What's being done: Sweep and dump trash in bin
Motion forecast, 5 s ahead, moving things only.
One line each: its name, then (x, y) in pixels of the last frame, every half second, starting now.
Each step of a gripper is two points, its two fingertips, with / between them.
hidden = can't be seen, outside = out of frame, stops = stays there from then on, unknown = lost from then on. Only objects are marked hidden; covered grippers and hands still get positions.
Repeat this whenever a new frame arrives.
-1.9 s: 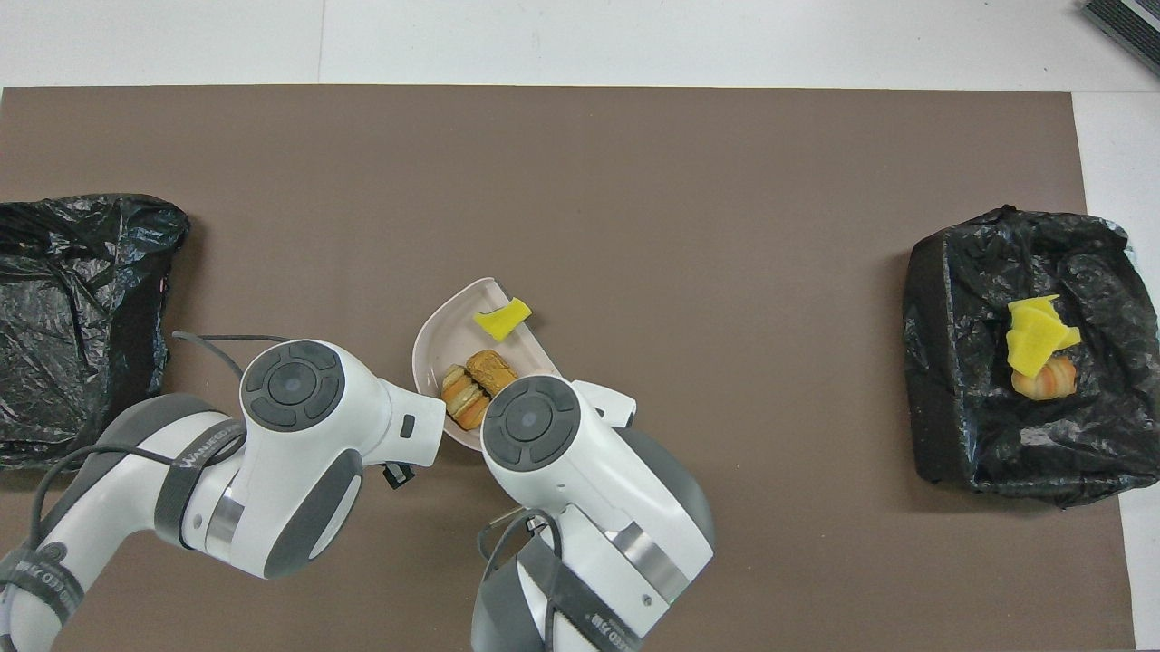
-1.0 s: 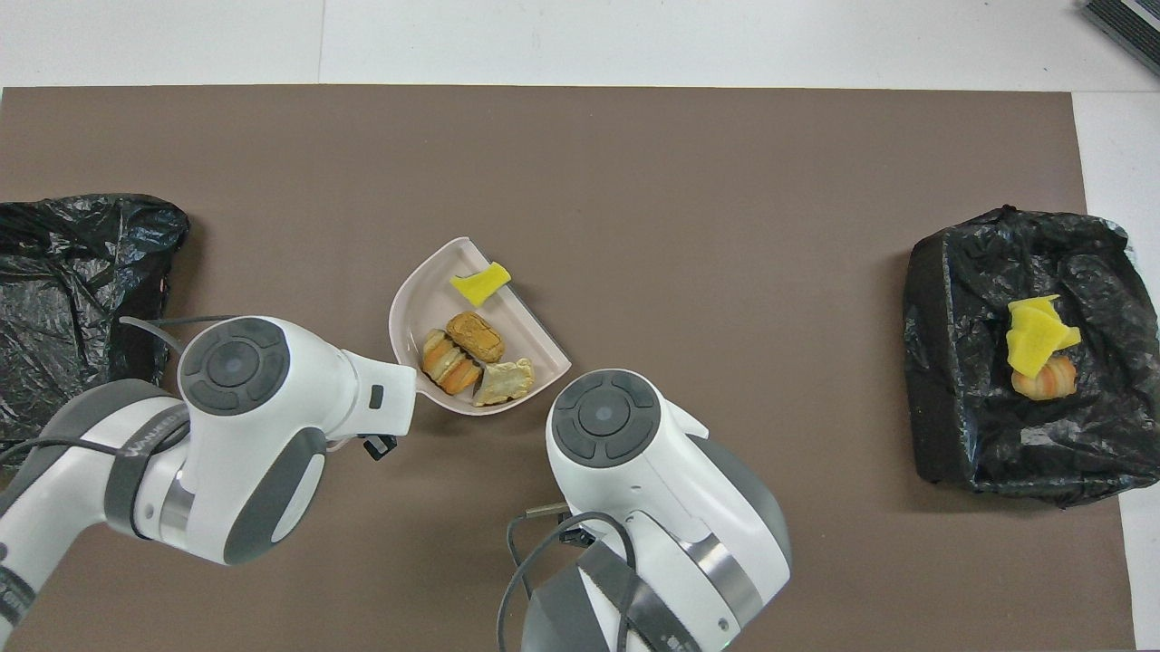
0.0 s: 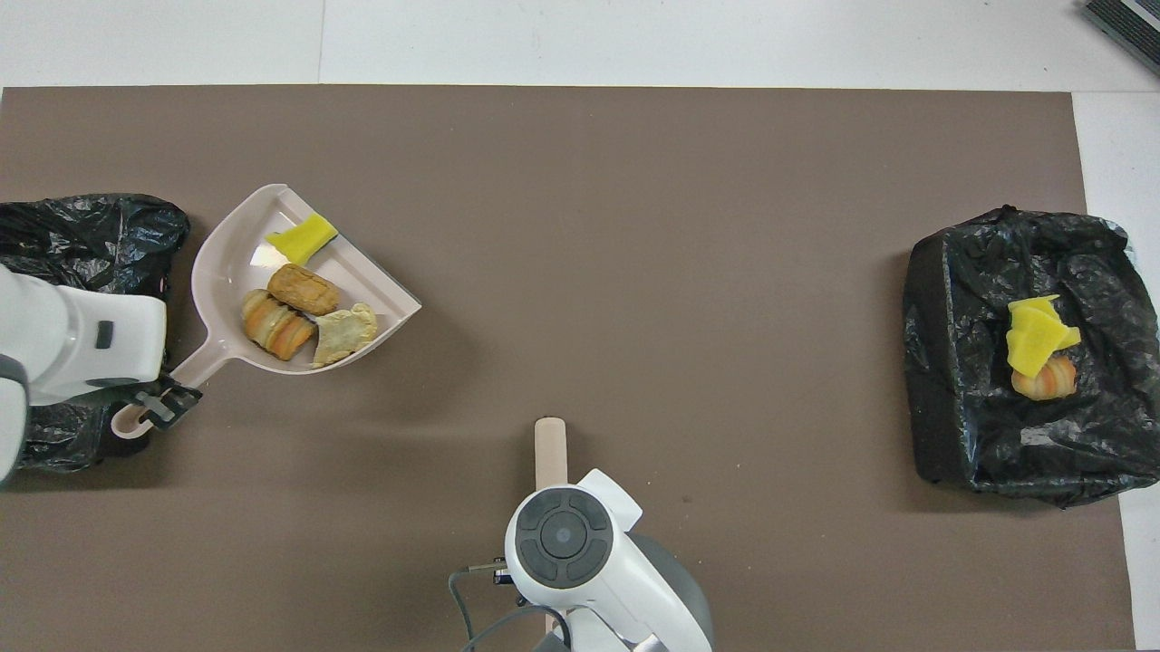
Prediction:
beige dustpan: (283, 295) (169, 301) hidden hidden hidden hidden (0, 290) (52, 233) (201, 206) (379, 204) (469, 224)
yellow sponge piece: (301, 237) (187, 237) hidden hidden (7, 339) (7, 339) (7, 339) (7, 339) (7, 339) hidden hidden
golden brown pastry: (303, 290) (192, 290) hidden hidden (96, 292) (96, 295) (96, 295) (96, 295) (96, 295) hidden hidden
striped bread piece: (277, 326) (169, 331) hidden hidden (89, 357) (68, 348) (63, 347) (63, 348) (63, 348) hidden hidden
pale bread chunk: (344, 335) (236, 328) hidden hidden (56, 427) (59, 416) (58, 416) (58, 417) (58, 417) hidden hidden
robot's left gripper: (99, 405)/(79, 390) outside outside outside outside outside outside outside (184, 319)/(154, 307) (375, 319)/(347, 315) (506, 311)/(483, 310)
robot's right gripper: (568, 572)/(542, 574) (608, 536)/(533, 541) (714, 467)/(628, 480) (857, 387)/(769, 413) (940, 344)/(847, 368) (1042, 311)/(942, 322) (1120, 292)/(1016, 292) (1115, 314)/(1013, 312) (1107, 315)/(1007, 311) (1101, 306)/(1002, 303) (1101, 306)/(1002, 303)

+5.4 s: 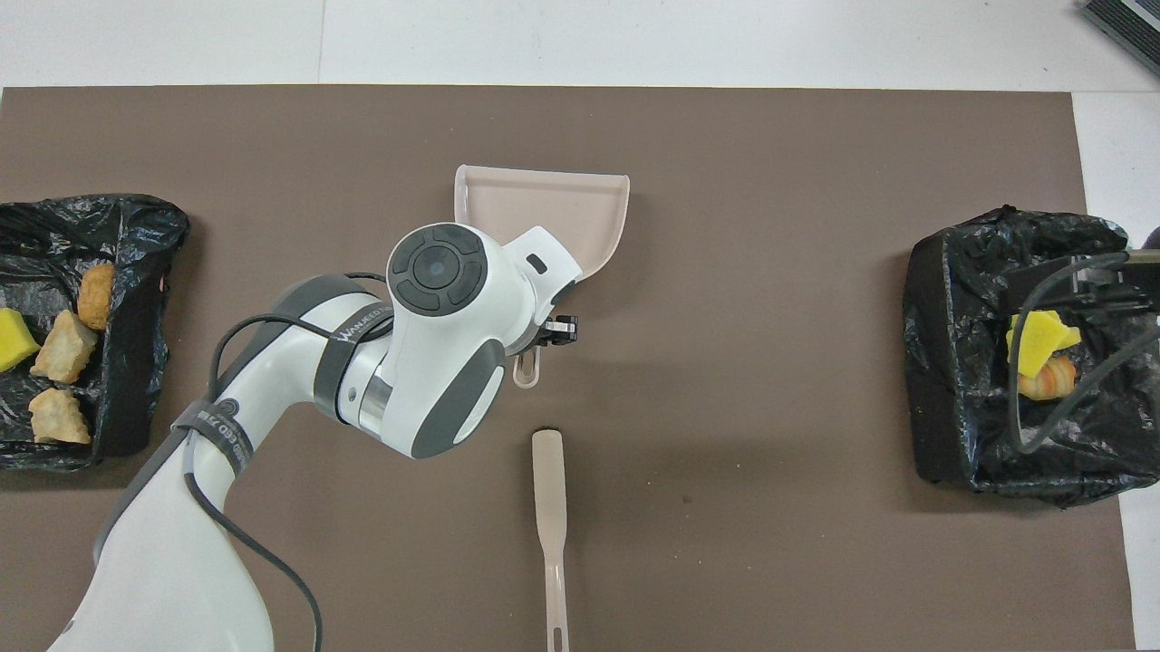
beige dustpan: (538, 239) (545, 259) stops
robot's left gripper: (541, 333)/(518, 332) (559, 350)/(538, 350) (566, 348)/(524, 351) (515, 327)/(447, 339) (348, 298)/(267, 322) (220, 315)/(128, 317) (97, 361)/outside (64, 388)/outside (99, 383)/outside (61, 365)/outside (52, 361)/outside

